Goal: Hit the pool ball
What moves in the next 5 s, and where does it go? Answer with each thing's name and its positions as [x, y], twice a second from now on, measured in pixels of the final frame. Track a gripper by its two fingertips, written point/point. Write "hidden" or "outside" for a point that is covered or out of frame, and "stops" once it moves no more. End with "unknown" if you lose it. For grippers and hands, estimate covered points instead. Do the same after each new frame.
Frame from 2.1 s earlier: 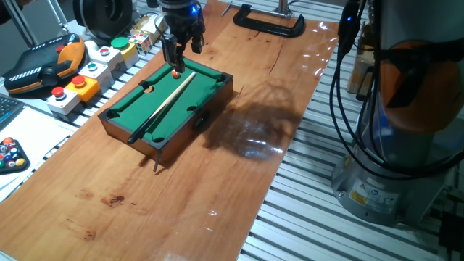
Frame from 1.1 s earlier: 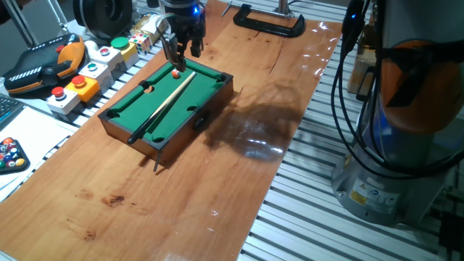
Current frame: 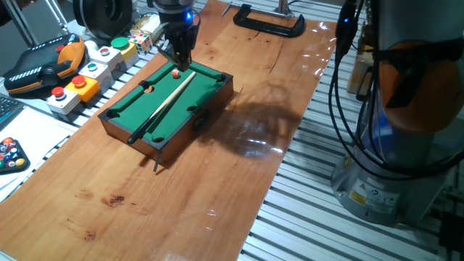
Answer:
gripper: [183, 70]/[183, 70] [176, 77]/[176, 77] [172, 81]/[172, 81] [170, 83]/[170, 83] [166, 88]/[166, 88] [164, 90]/[164, 90] [164, 91]/[164, 91] stops

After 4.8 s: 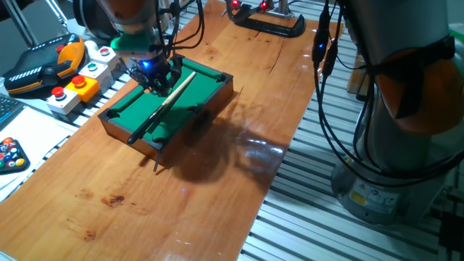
gripper: [163, 94]/[163, 94] [164, 93]/[164, 93] [161, 96]/[161, 96] [158, 99]/[158, 99] [156, 101]/[156, 101] [150, 102]/[160, 105] [149, 105]/[162, 109] [150, 108]/[163, 112] [151, 109]/[163, 113] [151, 111]/[163, 115] [155, 112]/[160, 114]

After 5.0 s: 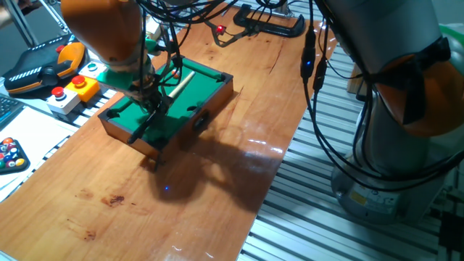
miniature pool cue with black handle: [161, 107] [163, 101] [164, 97] [164, 94] [164, 96] [164, 98] [163, 102] [162, 106] [161, 111] stops
gripper: [154, 112]/[160, 114] [156, 106]/[162, 108] [160, 101]/[166, 102] [160, 100]/[166, 100] [161, 101]/[167, 101] [160, 108]/[166, 108] [159, 112]/[165, 111] [159, 115]/[165, 114] [157, 118]/[163, 118] stops

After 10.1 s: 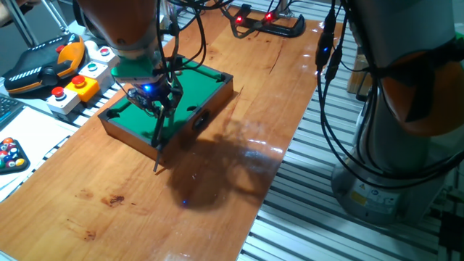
miniature pool cue with black handle: [163, 109] [166, 111] [167, 111] [168, 107] [169, 102] [168, 104] [169, 99] [168, 97] [165, 99] [162, 102] [161, 104]
gripper: [160, 114]/[166, 114] [163, 116]/[169, 115] [164, 115]/[170, 115] [165, 114]/[171, 113] [164, 107]/[170, 107] [165, 111]/[171, 110] [165, 106]/[171, 106] [164, 104]/[170, 104] [161, 105]/[167, 105] [160, 106]/[165, 106] [157, 108]/[162, 109]

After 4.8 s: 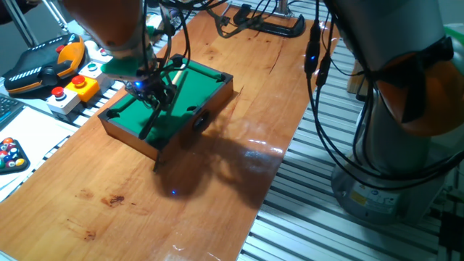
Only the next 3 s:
gripper: [158, 107]/[164, 108] [155, 110]/[161, 111] [153, 112]/[158, 113] [151, 112]/[159, 114] [151, 106]/[159, 108] [162, 97]/[162, 97] [165, 95]/[165, 95]

